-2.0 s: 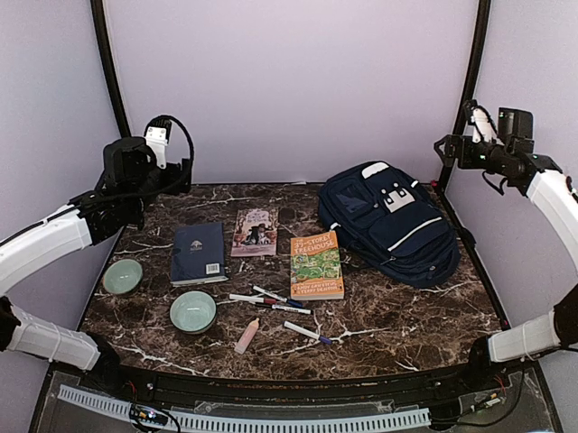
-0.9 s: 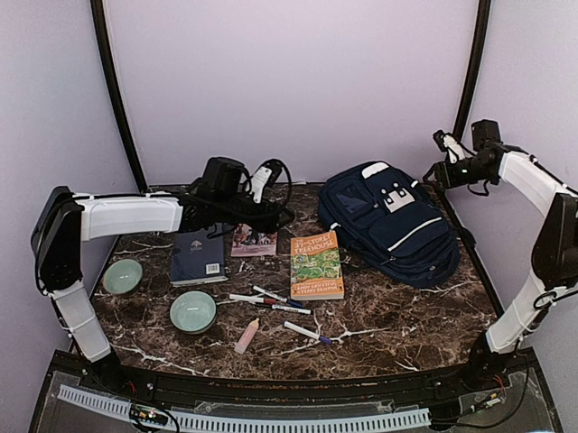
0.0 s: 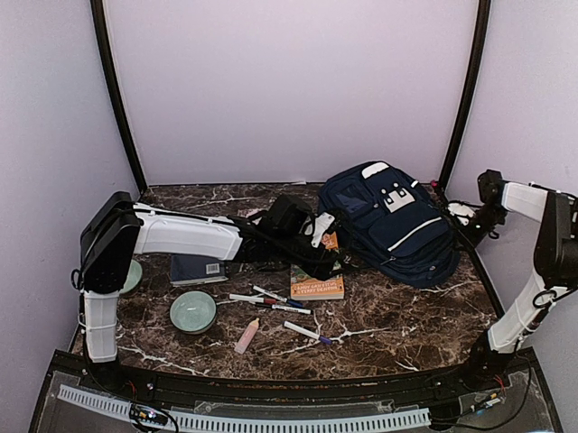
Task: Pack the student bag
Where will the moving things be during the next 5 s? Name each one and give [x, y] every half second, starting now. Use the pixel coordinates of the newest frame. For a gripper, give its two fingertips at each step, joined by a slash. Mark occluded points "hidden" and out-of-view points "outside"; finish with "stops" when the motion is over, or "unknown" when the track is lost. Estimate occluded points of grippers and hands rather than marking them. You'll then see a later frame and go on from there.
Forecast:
navy backpack: [389, 223] [387, 223] [385, 226] [391, 231] [406, 233] [416, 237] stops
orange Treehouse book: [316, 265] [317, 265] [316, 267] [316, 267] [316, 267] [304, 270] [282, 275] stops
red-capped marker: [253, 299] [253, 299] [253, 299] [253, 299] [253, 299] [251, 300] [232, 300] stops
blue-capped marker: [277, 297] [277, 297] [277, 297] [277, 297] [277, 297] [272, 297] [243, 294] stops
black-capped marker: [284, 309] [284, 309] [284, 309] [284, 309] [284, 309] [280, 316] [275, 326] stops
robot's left gripper: [331, 260]/[346, 270] [331, 261]/[346, 271] [328, 263]/[344, 272] [330, 251]/[348, 252] [347, 262]/[364, 261] [354, 250]/[370, 249] [342, 250]/[357, 258] [363, 256]/[376, 269] [379, 261]/[385, 268] [378, 263]/[380, 265] [371, 267]/[372, 268]
robot's right gripper: [454, 248]/[463, 239] [440, 256]/[448, 240] [435, 255]/[435, 254] [439, 254]/[440, 253] [440, 251]/[440, 251] [434, 251]/[435, 251] [425, 244]/[425, 244] [422, 243]/[422, 243] [420, 244]/[420, 244] [429, 252]/[429, 252] [429, 255]/[429, 254]

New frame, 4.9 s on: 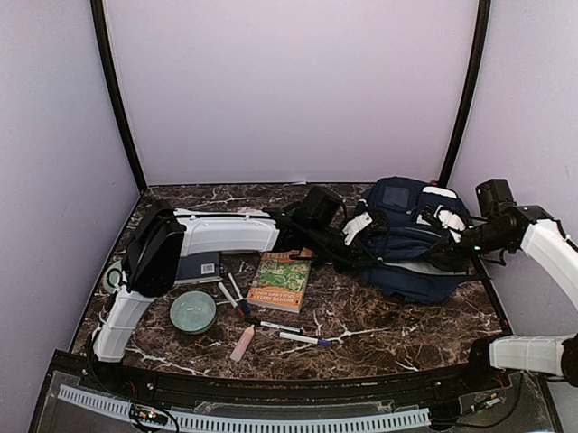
robot's left gripper: [371, 264]/[372, 265] [374, 274]/[374, 277] [379, 287]/[382, 292] [370, 294]/[374, 301] [370, 272]/[377, 280] [373, 258]/[381, 265] [377, 277]/[384, 284] [379, 280]/[380, 281] [365, 275]/[365, 276] [345, 254]/[345, 254] [342, 241]/[343, 242]
robot's right gripper: [430, 254]/[430, 254] [429, 258]/[429, 258] [432, 258]/[432, 257] [431, 259]/[432, 259] [431, 258]/[431, 257] [430, 258]/[430, 257] [429, 257]/[430, 257] [429, 257]/[430, 257] [433, 259]/[433, 258] [433, 253]/[434, 253] [433, 240]/[433, 239]

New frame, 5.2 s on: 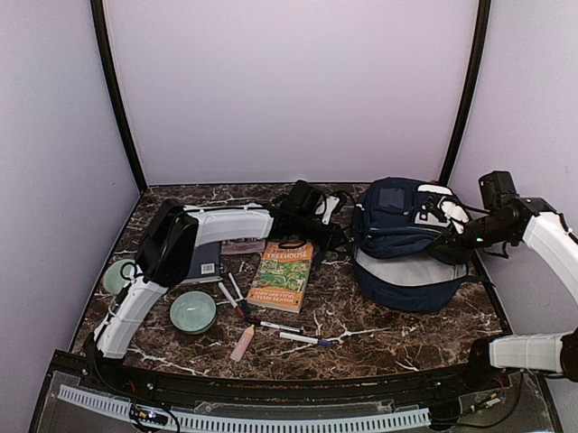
orange Treehouse book: [282, 276] [282, 276] [282, 276] [282, 276] [282, 276] [281, 275] [280, 274] [281, 274] [283, 273] [284, 264] [290, 233]
robot's left gripper: [339, 240]/[344, 242] [293, 227]/[310, 234] [243, 253]/[271, 262] [236, 258]/[263, 259] [246, 270]/[269, 268] [251, 274]/[270, 269] [252, 279]/[272, 271] [259, 284]/[274, 272] [264, 280]/[272, 271] [268, 269]/[272, 264] [272, 236]/[275, 233]
robot's right gripper: [432, 246]/[432, 246] [416, 257]/[423, 243] [345, 248]/[352, 238] [310, 255]/[321, 251] [302, 268]/[313, 266] [304, 273]/[310, 273] [306, 271]/[308, 271] [305, 271]/[307, 272] [305, 271]/[308, 272] [316, 262]/[323, 264] [330, 204]/[344, 199]

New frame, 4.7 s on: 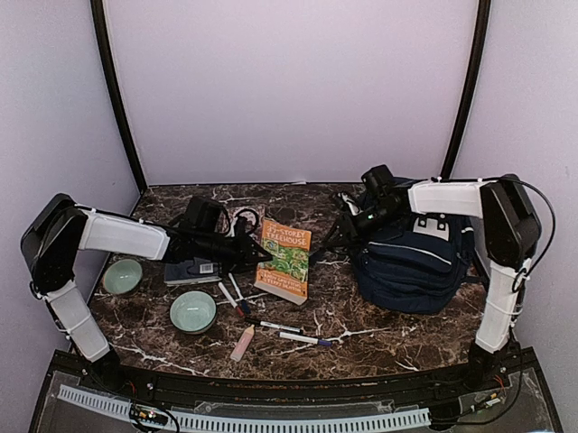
navy backpack: [410, 245] [410, 245] [410, 245] [410, 245] [410, 245] [410, 245] [410, 245] [410, 245] [410, 245] [407, 246] [388, 247]
orange Treehouse book: [284, 260] [293, 218] [302, 197] [307, 199] [308, 200] [313, 200] [370, 187] [429, 187] [444, 201] [441, 205] [440, 208]
robot's left gripper: [267, 263]/[271, 259] [275, 224]/[278, 221] [285, 204]/[286, 202] [290, 210]/[290, 207] [289, 210]/[289, 207] [290, 213]/[290, 210] [300, 211]/[308, 208] [372, 245]/[384, 260] [378, 251]/[386, 271] [375, 255]/[376, 256] [342, 258]/[343, 259]
robot's right gripper: [324, 243]/[332, 244] [327, 199]/[341, 194] [317, 202]/[325, 204] [323, 194]/[321, 200] [323, 192]/[322, 197] [325, 196]/[325, 198] [380, 169]/[382, 171] [445, 184]/[449, 185] [452, 194]/[456, 196] [450, 197]/[454, 199] [447, 202]/[451, 203]

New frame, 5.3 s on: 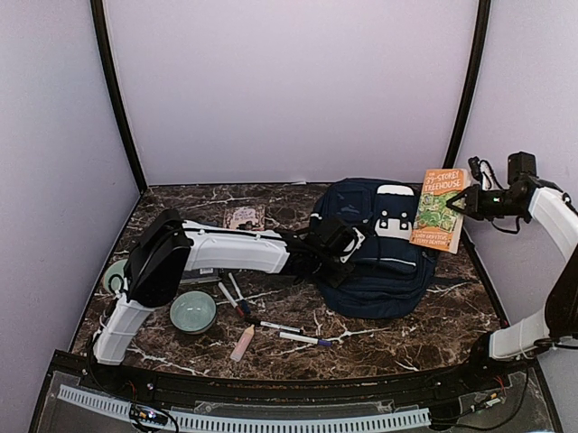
navy backpack: [376, 247] [376, 247] [377, 247] [377, 247] [377, 246] [379, 240] [375, 224] [375, 223] [374, 222] [374, 224] [373, 228]
orange Treehouse book: [440, 210] [448, 205] [449, 207] [447, 209] [445, 208] [439, 198] [419, 224] [392, 268] [370, 271] [360, 264] [359, 249]
robot's left gripper: [339, 261]/[349, 270] [351, 263]/[357, 273] [361, 286]/[367, 297] [365, 286]/[372, 296] [374, 286]/[374, 286] [381, 236]/[382, 237] [366, 196]/[367, 197] [369, 191]/[369, 191] [376, 190]/[377, 191] [386, 190]/[386, 190] [381, 191]/[381, 191]
robot's right gripper: [448, 203]/[452, 204] [459, 194]/[463, 195] [456, 202]/[460, 203] [454, 208]/[458, 209] [456, 199]/[460, 200] [452, 188]/[454, 189] [433, 222]/[433, 223] [403, 261]/[405, 262] [379, 263]/[381, 265] [368, 263]/[370, 267] [372, 239]/[373, 244]

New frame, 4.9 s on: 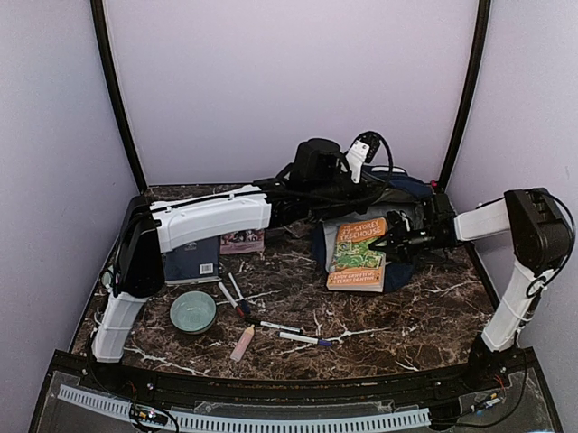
orange Treehouse book: [359, 254] [360, 236] [362, 240] [362, 243] [362, 245] [358, 242] [358, 241] [356, 242] [356, 243] [360, 232] hidden
robot's left gripper: [385, 186]/[386, 187] [378, 198]/[379, 198] [376, 199]/[376, 200] [373, 197]/[373, 197] [373, 196]/[373, 197] [369, 197]/[370, 197] stops
robot's right gripper: [371, 247]/[372, 251] [373, 226]/[375, 230] [375, 230]/[385, 241] [381, 252]/[394, 255] [381, 258]/[383, 257] [385, 250]/[385, 249] [378, 243]/[384, 239] [369, 267]/[376, 256] [350, 271]/[356, 258] [357, 264]/[361, 251] [367, 244]/[371, 232]

